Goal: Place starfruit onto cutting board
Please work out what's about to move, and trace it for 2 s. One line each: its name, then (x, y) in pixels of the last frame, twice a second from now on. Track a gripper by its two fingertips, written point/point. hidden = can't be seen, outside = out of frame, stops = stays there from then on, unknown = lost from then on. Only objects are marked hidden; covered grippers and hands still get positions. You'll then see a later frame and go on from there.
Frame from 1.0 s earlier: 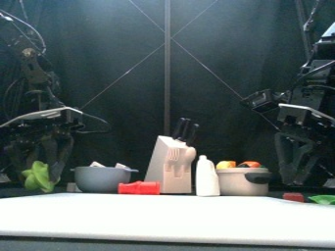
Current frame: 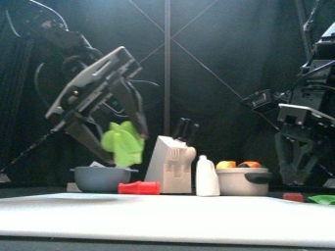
green starfruit: (123, 144) (143, 154) (162, 164) (169, 171) (172, 178)
left gripper: (113, 164)/(144, 137) (132, 174)/(165, 147) (151, 185)/(185, 156) (152, 190)/(191, 157) (149, 195)/(192, 156)

